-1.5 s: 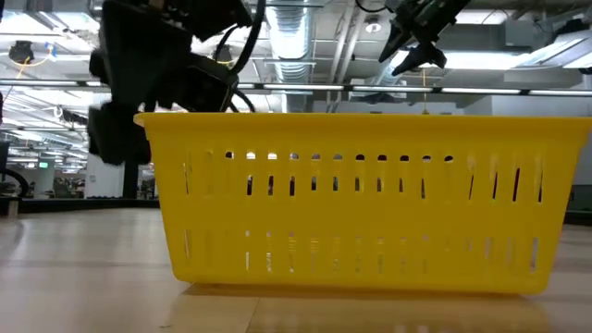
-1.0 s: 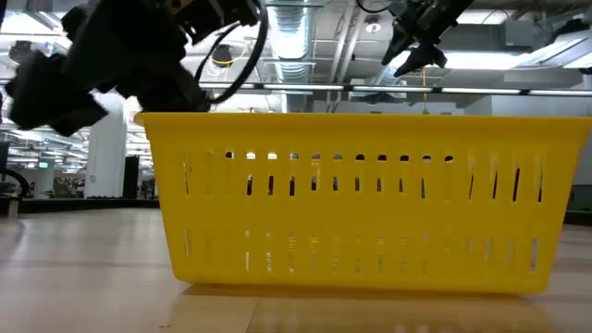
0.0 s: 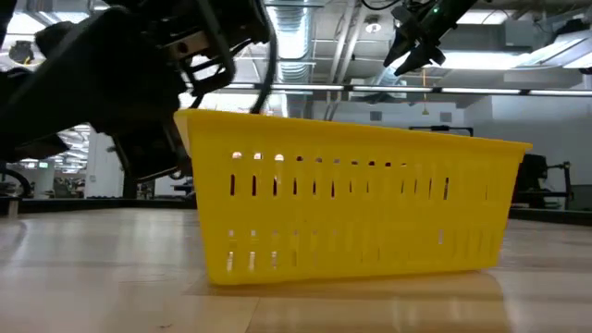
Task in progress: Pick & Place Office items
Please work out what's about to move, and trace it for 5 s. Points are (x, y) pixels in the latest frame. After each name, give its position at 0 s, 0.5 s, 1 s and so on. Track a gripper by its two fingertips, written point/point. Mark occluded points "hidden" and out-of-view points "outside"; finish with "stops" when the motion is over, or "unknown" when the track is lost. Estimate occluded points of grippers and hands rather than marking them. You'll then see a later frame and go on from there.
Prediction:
red power adapter: hidden hidden hidden hidden (86, 184) (198, 120) (310, 55) (330, 38) (327, 31) (327, 28) (327, 23)
robot's left gripper: outside outside outside outside (85, 166)/(103, 153) (219, 127)/(229, 115) (312, 54)/(317, 38) (317, 37)/(319, 22) (316, 35)/(318, 20) (316, 34)/(318, 19) (316, 28)/(318, 14)
robot's right gripper: (384, 66)/(394, 75) (387, 68)/(397, 77) (387, 68)/(397, 77) (387, 69)/(398, 77) (384, 64)/(393, 73) (370, 37)/(373, 53) (368, 37)/(364, 60) (352, 39)/(348, 62) (345, 20)/(339, 47) (341, 8)/(334, 35) (338, 11)/(333, 27)

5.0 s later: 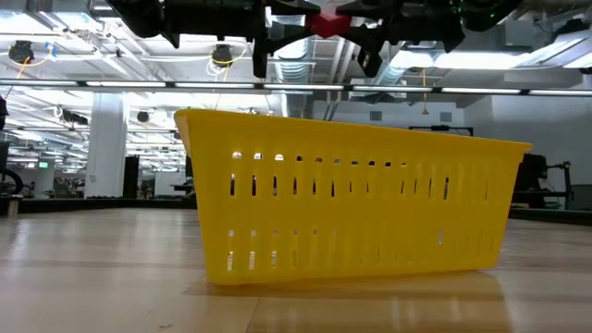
robot's left gripper: (316, 28)/(318, 14) (315, 49)/(320, 24) (278, 70)/(280, 53) (243, 69)/(241, 51) (247, 52)/(243, 35) (247, 45)/(243, 27) (245, 42)/(240, 23) (245, 43)/(240, 23) (237, 65)/(229, 48) (227, 72)/(216, 59) (218, 67)/(202, 55)
robot's right gripper: (338, 11)/(333, 27) (340, 29)/(337, 42) (373, 114)/(377, 121) (409, 150)/(416, 152) (416, 154)/(425, 155) (408, 183)/(417, 183) (414, 181)/(429, 181) (404, 163)/(425, 165) (388, 122)/(407, 132) (422, 117)/(441, 131) (470, 127)/(490, 145)

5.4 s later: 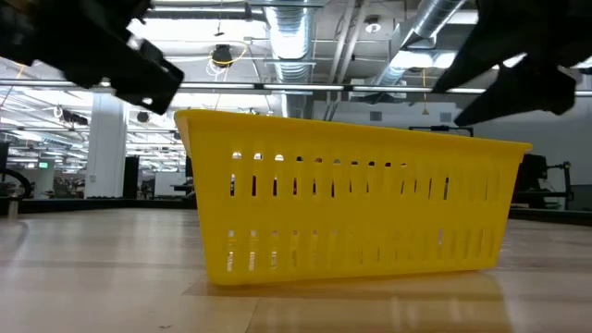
yellow plastic basket: (348, 196) (348, 196) (348, 196) (348, 196) (348, 196) (349, 197) (359, 196) (404, 188) (435, 192) (444, 200) (434, 198)
robot's left gripper: (178, 88)/(155, 74) (155, 116)/(154, 116) (171, 134)/(171, 134) (157, 155)/(157, 155) (170, 148)/(170, 148) (202, 146)/(202, 146) (203, 136)/(203, 136) (223, 205)/(223, 205) (214, 132)/(214, 132) (206, 144)/(206, 144) (205, 142)/(205, 142)
robot's right gripper: (440, 94)/(457, 124) (421, 88)/(439, 120) (421, 87)/(439, 119) (421, 87)/(439, 119) (420, 86)/(438, 118) (420, 86)/(437, 118) (420, 86)/(437, 118) (417, 86)/(435, 118) (431, 86)/(447, 122) outside outside

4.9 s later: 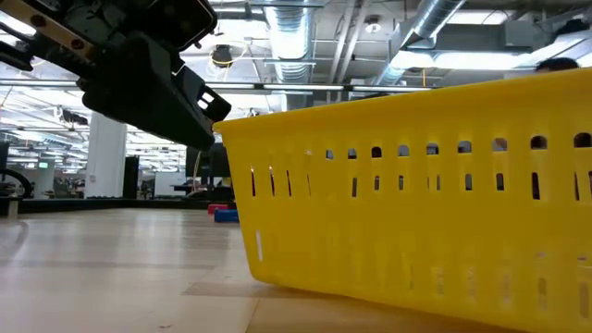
yellow plastic basket: (444, 200) (396, 190) (364, 201) (364, 201) (364, 201) (367, 200) (370, 196) (372, 187) (373, 201) stops
robot's left gripper: (206, 143)/(206, 143) (203, 142)/(203, 142) (203, 141)/(203, 141) (221, 139)/(221, 139) (216, 163)/(216, 163) (213, 149)/(213, 149) (208, 206)/(208, 206) (213, 183)/(213, 183) (196, 209)/(196, 209) (212, 153)/(212, 153) (229, 175)/(220, 180)
robot's right gripper: outside outside outside (566, 84)/(588, 164) (541, 42)/(553, 140) (501, 59)/(519, 146) (481, 86)/(501, 155) (431, 108)/(454, 159) (420, 94)/(443, 147) (419, 28)/(438, 84) outside/(476, 38)

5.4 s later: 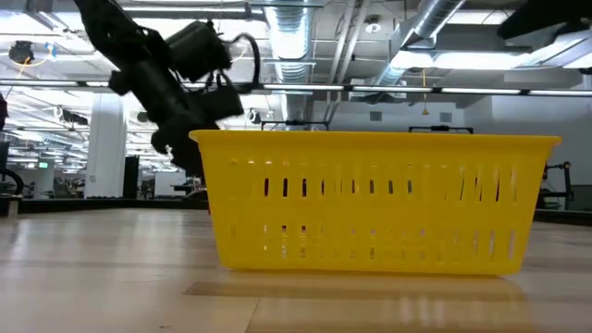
yellow plastic basket: (373, 201) (373, 201) (373, 201) (373, 201) (373, 201) (373, 201) (373, 201) (370, 201) (362, 201) (355, 202) (353, 202)
blue whiteboard eraser: hidden hidden hidden (272, 85) (356, 80) (352, 117) (348, 154) (347, 185) (350, 210) (353, 234) (353, 239)
robot's left gripper: (240, 190)/(233, 192) (241, 220)/(240, 223) (263, 192)/(262, 191) (280, 91)/(269, 74) (360, 89)/(363, 68) (362, 110)/(369, 85) (353, 167)/(361, 152) (349, 172)/(355, 151) (327, 139)/(330, 114) (256, 126)/(269, 119) (219, 183)/(235, 183)
robot's right gripper: outside/(499, 37) outside/(518, 20) outside/(520, 18) outside/(517, 25) outside/(519, 24) outside/(536, 13) outside/(535, 13) outside/(535, 13) outside/(536, 14) outside/(544, 9) outside/(542, 7)

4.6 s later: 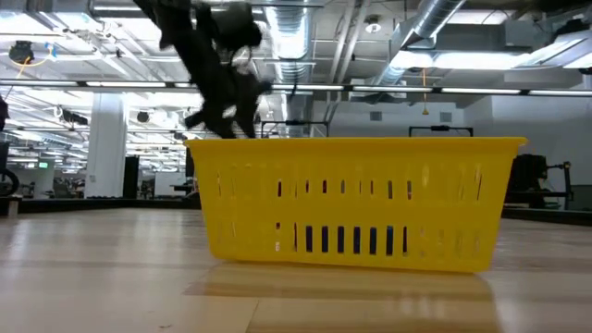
robot's left gripper: (245, 147)/(257, 143) (218, 185)/(235, 184) (216, 187)/(239, 184) (210, 203)/(234, 200) (212, 203)/(236, 200) (215, 180)/(239, 174) (214, 187)/(237, 180) (206, 206)/(230, 202) (205, 214)/(229, 211) (210, 211)/(224, 209) (244, 166)/(257, 161)
robot's right gripper: outside/(541, 7) outside/(543, 7) outside outside outside outside outside outside stops

